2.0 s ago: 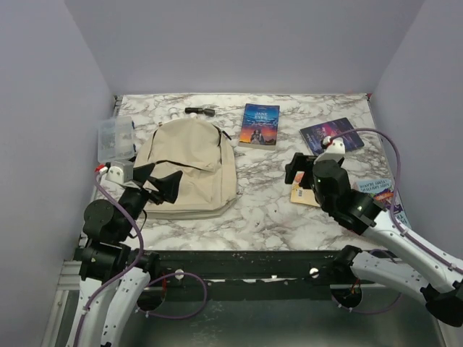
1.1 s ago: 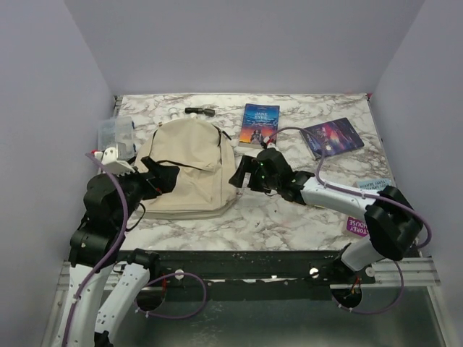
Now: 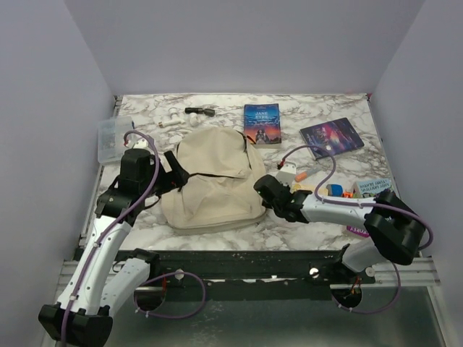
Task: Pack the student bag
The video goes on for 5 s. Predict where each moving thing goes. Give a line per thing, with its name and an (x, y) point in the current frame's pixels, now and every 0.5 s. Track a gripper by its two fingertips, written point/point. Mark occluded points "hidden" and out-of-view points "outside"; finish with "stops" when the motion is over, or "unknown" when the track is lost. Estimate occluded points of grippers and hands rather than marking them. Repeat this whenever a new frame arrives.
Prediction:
robot's left gripper: (166, 182)/(188, 174) (162, 175)/(184, 167) (153, 176)/(176, 169) (143, 184)/(170, 180) (140, 185)/(167, 182) (147, 187)/(174, 181) (141, 186)/(160, 169) (162, 198)/(173, 181) (173, 191)/(173, 191) stops
robot's right gripper: (268, 195)/(268, 195) (247, 170)/(259, 170) (189, 188)/(197, 191) (184, 187)/(191, 193) (184, 191)/(190, 195) (185, 190)/(187, 191) (186, 191)/(186, 191) (184, 184)/(184, 184) (198, 181)/(198, 181) (229, 160)/(229, 160) (197, 171)/(209, 167)

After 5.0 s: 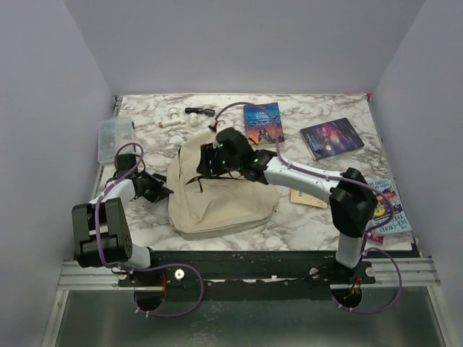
cream backpack: (221, 186) (221, 186) (221, 186) (219, 186) (215, 185) stops
robot's left gripper: (172, 191)/(172, 191) (173, 191)/(173, 191) (173, 192)/(173, 192) (171, 190)/(171, 190) (166, 189)/(166, 189) (166, 180)/(166, 180) (167, 176)/(167, 176) (167, 176)/(167, 176) (166, 177)/(166, 177) (176, 173)/(193, 167) (204, 194)/(214, 190)
robot's right gripper: (197, 172)/(208, 168) (200, 187)/(208, 183) (198, 182)/(203, 180) (217, 176)/(217, 176) (265, 177)/(265, 177) (250, 181)/(254, 180) (235, 180)/(241, 177) (246, 181)/(246, 181) (253, 182)/(253, 182) (241, 185)/(247, 183) (237, 183)/(244, 179)

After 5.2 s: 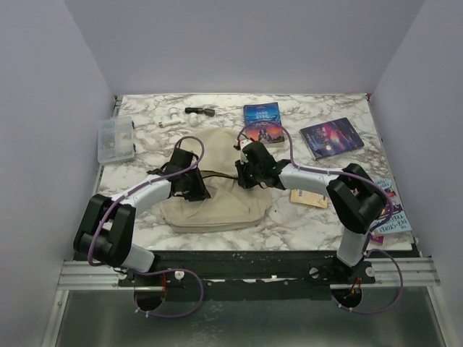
robot's left gripper: (207, 197)/(210, 196) (209, 198)/(209, 198) (210, 197)/(210, 197) (207, 196)/(207, 196) (198, 186)/(198, 186) (195, 188)/(195, 188) (187, 185)/(197, 182) (195, 190)/(214, 182) (200, 201)/(216, 193) (202, 199)/(208, 196) (193, 190)/(199, 188)
robot's right gripper: (238, 184)/(240, 183) (223, 186)/(223, 186) (210, 188)/(210, 188) (249, 184)/(249, 184) (247, 186)/(253, 185) (233, 210)/(239, 209) (222, 189)/(236, 184) (247, 173)/(267, 172) (229, 176)/(244, 174) (212, 179)/(226, 173) (221, 180)/(221, 180)

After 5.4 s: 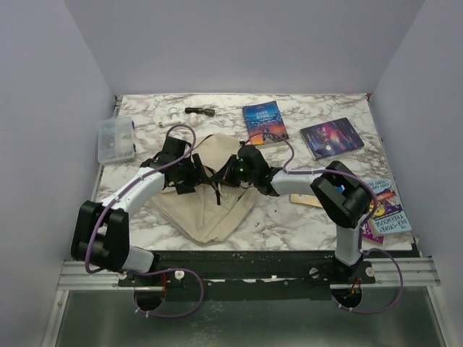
robot's left gripper: (195, 189)/(210, 182) (200, 182)/(200, 182) (197, 184)/(197, 184) (197, 183)/(197, 183) (197, 183)/(197, 183) (174, 167)/(188, 157) (192, 172)/(204, 163) (197, 172)/(197, 172) stops
robot's right gripper: (211, 179)/(211, 179) (211, 177)/(214, 179) (208, 175)/(222, 176) (200, 168)/(211, 170) (195, 175)/(197, 175) (195, 175)/(195, 175) (194, 176)/(195, 176) (195, 179)/(200, 178) (257, 153)/(275, 156) (308, 164)/(322, 175) (309, 168)/(320, 179)

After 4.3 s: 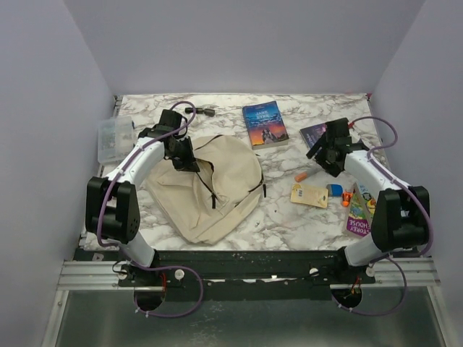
orange highlighter: (307, 173) (307, 173) (308, 173) (296, 164) (243, 160) (211, 167) hidden hidden hidden hidden hidden
robot's right gripper: (310, 158)/(325, 170) (308, 169)/(321, 180) (313, 171)/(317, 175) (310, 162)/(311, 163) (238, 155)/(239, 155) (208, 159)/(209, 159) (201, 175)/(213, 173) (225, 167)/(240, 168) (292, 178)/(313, 189) (307, 197)/(320, 213) (307, 192)/(311, 204)

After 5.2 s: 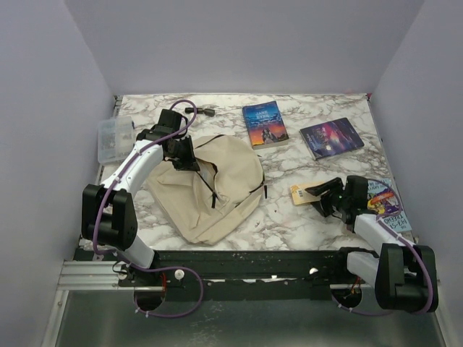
small yellow notebook: (308, 192) (307, 190) (303, 179) (296, 163) (245, 154) (210, 170) (208, 177) hidden hidden hidden hidden
robot's right gripper: (308, 190)/(313, 202) (313, 188)/(317, 194) (310, 182)/(310, 182) (304, 160)/(304, 160) (245, 146)/(245, 146) (216, 163)/(216, 163) (205, 173)/(205, 173) (197, 174)/(197, 174) (209, 174)/(214, 176) (293, 152)/(305, 161) (339, 176)/(354, 193)

